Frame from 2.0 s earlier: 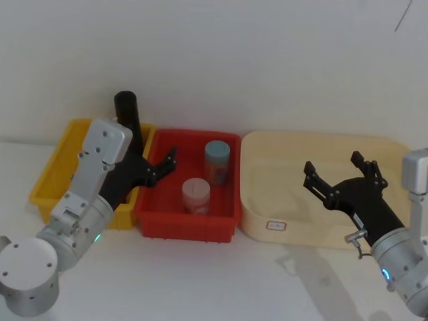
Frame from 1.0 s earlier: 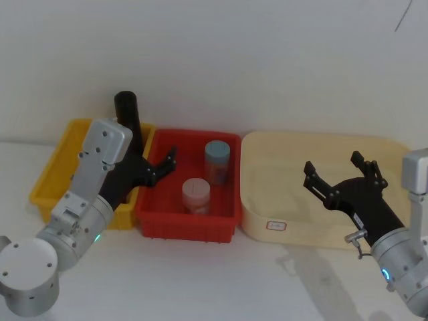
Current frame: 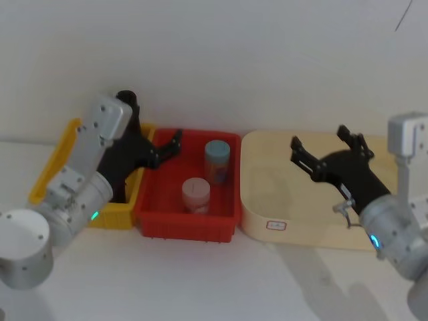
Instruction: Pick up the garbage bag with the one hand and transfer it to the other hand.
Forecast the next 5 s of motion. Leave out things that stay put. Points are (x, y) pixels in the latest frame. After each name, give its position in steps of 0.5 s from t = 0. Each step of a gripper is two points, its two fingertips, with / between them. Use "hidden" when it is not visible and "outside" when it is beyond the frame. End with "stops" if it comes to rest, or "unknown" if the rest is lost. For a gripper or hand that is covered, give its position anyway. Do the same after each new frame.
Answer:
robot's left gripper: (142, 105)/(183, 130) (120, 55)/(162, 84) (64, 79)/(108, 105) (42, 126)/(85, 144) (62, 134)/(101, 150) (79, 142)/(115, 158) (94, 141)/(129, 156) (106, 139)/(134, 152) (114, 141)/(131, 149) stops
robot's right gripper: (294, 137)/(339, 125) (259, 95)/(300, 81) (236, 93)/(273, 80) (221, 109)/(256, 97) (211, 111)/(246, 98) (205, 112)/(240, 98) (206, 109)/(241, 96) (209, 108)/(244, 96) (195, 131)/(228, 119) (175, 160)/(206, 148) (170, 177)/(200, 163)

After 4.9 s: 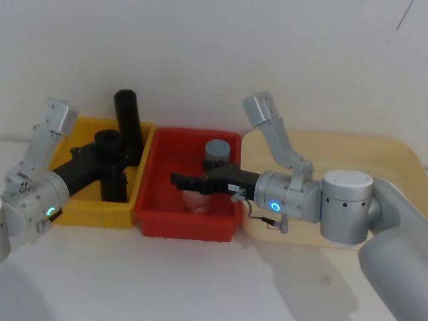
black garbage bag roll: (111, 167) (111, 167) (111, 167) (111, 167) (112, 164) (113, 162) (124, 132) (153, 83) (216, 62) (275, 76) (281, 88)
pink-lidded toothpick jar: (196, 196) (196, 196) (196, 196) (196, 196) (197, 193) (198, 190) (206, 165) (229, 120) (286, 85) (352, 87) (369, 137)
robot's left gripper: (116, 141)/(132, 148) (116, 141)/(131, 148) (116, 141)/(131, 148) (116, 141)/(131, 148) (116, 141)/(131, 148) (116, 140)/(132, 147) (123, 103)/(140, 112) (161, 45)/(178, 56) (227, 27)/(243, 38) (287, 43)/(300, 54) (298, 61)/(311, 71)
robot's right gripper: (171, 173)/(201, 160) (174, 186)/(203, 170) (178, 188)/(207, 172) (178, 191)/(207, 173) (184, 187)/(203, 175) (184, 187)/(203, 175) (189, 155)/(209, 144) (219, 104)/(242, 93) (278, 70)/(306, 61) (344, 72)/(375, 66) (379, 114)/(411, 111)

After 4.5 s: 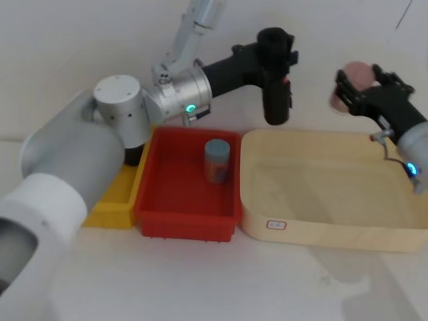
black garbage bag roll: (275, 76) (281, 88) (287, 101) (299, 118) (317, 128) (321, 136) (318, 142) (315, 145) (311, 145) (310, 145) (316, 141)
pink-lidded toothpick jar: (352, 87) (369, 137) (386, 186) (393, 206) (393, 206) (393, 206) hidden hidden hidden hidden hidden
robot's left gripper: (287, 43)/(300, 54) (298, 61)/(311, 71) (297, 68)/(310, 79) (316, 89)/(328, 100) (333, 97)/(345, 108) (337, 105)/(349, 117) (334, 112)/(346, 125) (331, 114)/(343, 126) (329, 113)/(342, 125) (329, 112)/(343, 126) (323, 107)/(348, 131)
robot's right gripper: (344, 72)/(375, 66) (379, 114)/(411, 111) (373, 153)/(415, 153) (366, 150)/(410, 148) (338, 140)/(381, 130) (301, 163)/(339, 146) (293, 168)/(330, 150) (285, 170)/(321, 153) (287, 168)/(309, 157) (287, 168)/(306, 158) (295, 162)/(315, 154)

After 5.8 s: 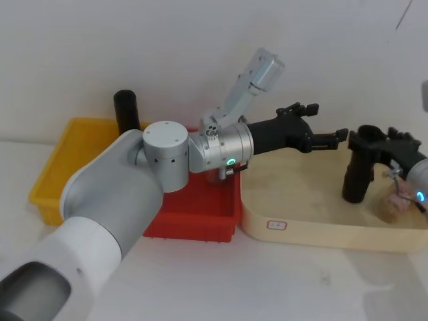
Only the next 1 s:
black garbage bag roll: (362, 165) (386, 175) (388, 174)
robot's right gripper: (351, 132)/(387, 127) (369, 123)/(412, 122) (375, 121)/(417, 120)

